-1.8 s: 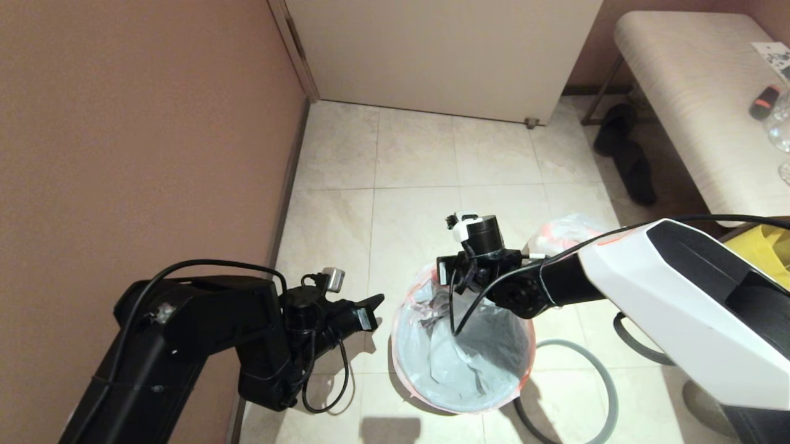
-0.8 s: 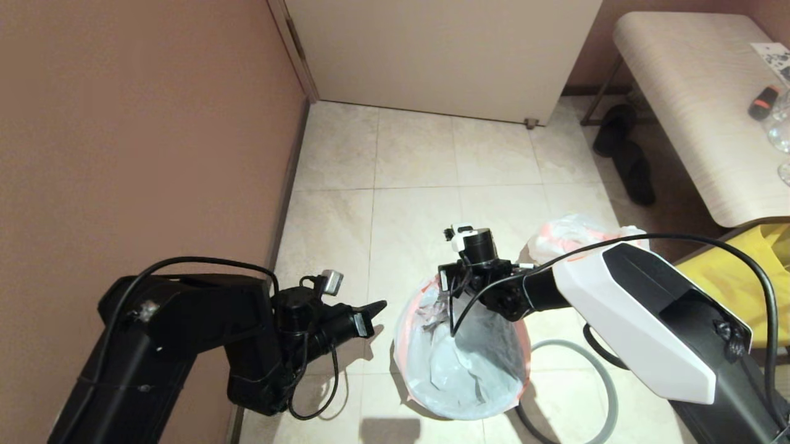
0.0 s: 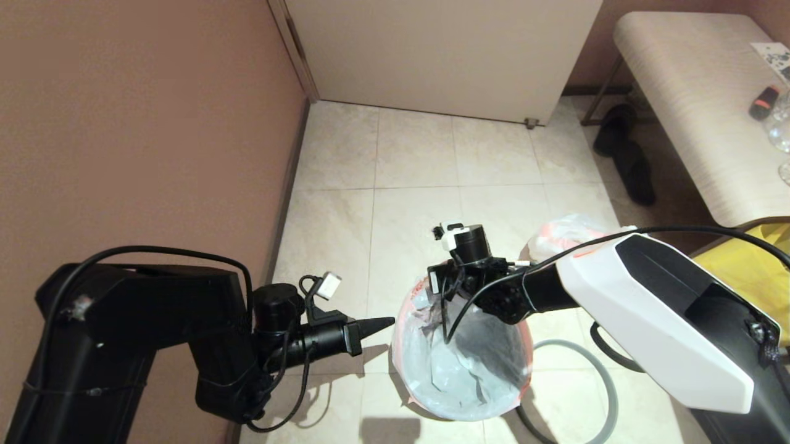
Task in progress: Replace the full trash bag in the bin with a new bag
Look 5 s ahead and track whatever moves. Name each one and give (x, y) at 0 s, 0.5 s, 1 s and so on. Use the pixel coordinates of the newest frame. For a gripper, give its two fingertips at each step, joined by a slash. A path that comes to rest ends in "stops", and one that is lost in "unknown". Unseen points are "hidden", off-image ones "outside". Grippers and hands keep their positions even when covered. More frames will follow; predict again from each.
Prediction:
robot's right gripper: (443, 266)/(444, 266) (436, 269)/(437, 269) (422, 273)/(422, 273) (415, 279)/(416, 279) (420, 278)/(421, 278) (425, 274)/(426, 274) (460, 277)/(461, 277) (504, 296)/(505, 295) (515, 311)/(516, 311) (525, 317)/(526, 317) (528, 316)/(529, 316)

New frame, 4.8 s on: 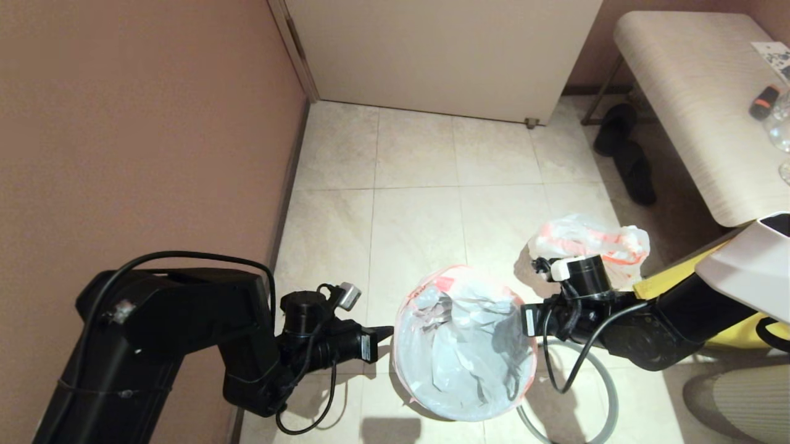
robot's left gripper: (392, 328)/(392, 329) (392, 328)/(392, 329) (392, 328)/(393, 329) (392, 327)/(392, 327) (376, 347)/(377, 348) (380, 344)/(381, 345) (383, 326)/(384, 326) stops
robot's right gripper: (527, 313)/(528, 313) (529, 318)/(530, 317) (529, 330)/(530, 329) (534, 315)/(535, 315) (622, 343)/(623, 343) (647, 369)/(648, 368) (614, 353)/(615, 353) (610, 384)/(610, 384) (600, 375)/(619, 366) (611, 388)/(613, 387) (617, 377)/(620, 376)

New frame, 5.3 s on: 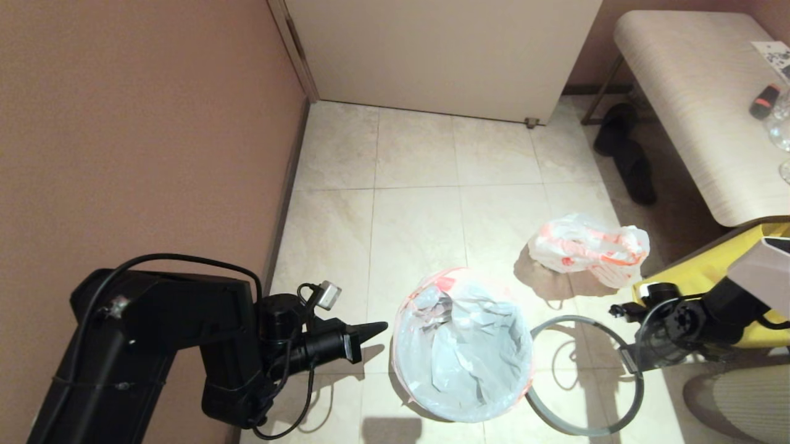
gray bin rim ring: (583, 375) (579, 302) (548, 256) (509, 231) (450, 313) (442, 354) (444, 355) (451, 354) (459, 347) stops
robot's right gripper: (635, 364)/(638, 363) (650, 296)/(653, 296) (614, 233)/(618, 232) (584, 235)/(588, 234) (514, 322)/(517, 322) (511, 349)/(515, 349) (519, 350)/(522, 351) (518, 354)/(522, 355) (526, 348)/(529, 349) stops

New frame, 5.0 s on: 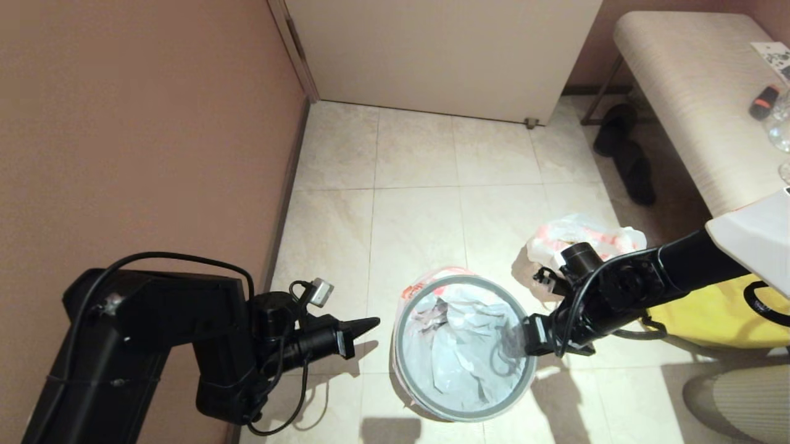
robot's right gripper: (529, 351)/(532, 352) (526, 350)/(529, 350) (519, 345)/(522, 345) (520, 337)/(522, 337) (525, 332)/(528, 333) (531, 335)/(534, 335) (528, 334)/(531, 335) (531, 333)/(534, 333) stops

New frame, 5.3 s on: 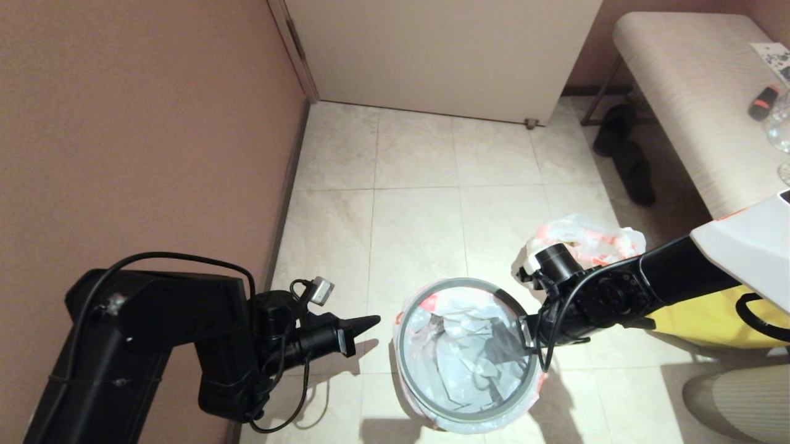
robot's left gripper: (377, 318)/(377, 318) (376, 318)/(377, 318) (376, 316)/(376, 316) (377, 317)/(377, 318) (382, 316)/(383, 316) (392, 320)/(393, 321) (400, 324)/(401, 325) (401, 326)/(401, 326) (403, 324)/(404, 324) (403, 325)/(404, 325) (406, 330)/(407, 331)

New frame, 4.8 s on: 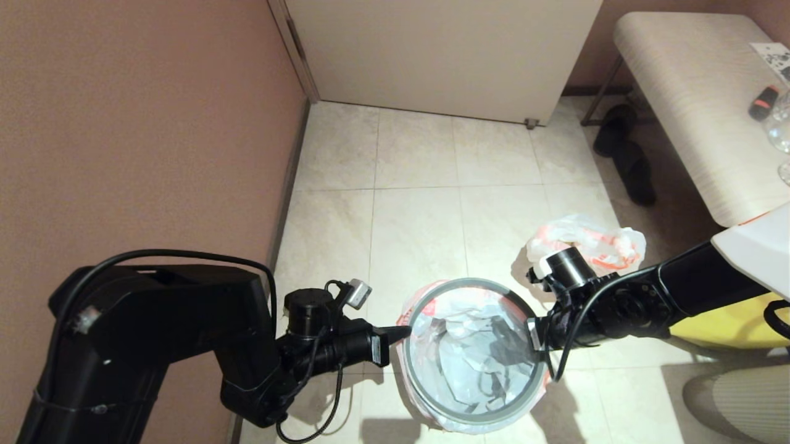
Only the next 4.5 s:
robot's right gripper: (540, 338)/(543, 338) (540, 339)/(543, 339) (536, 338)/(539, 337) (530, 335)/(546, 333) (528, 334)/(568, 331) (531, 329)/(563, 330) (538, 362)/(539, 362) (530, 366)/(531, 366) (527, 363)/(528, 363) (536, 343)/(537, 343)

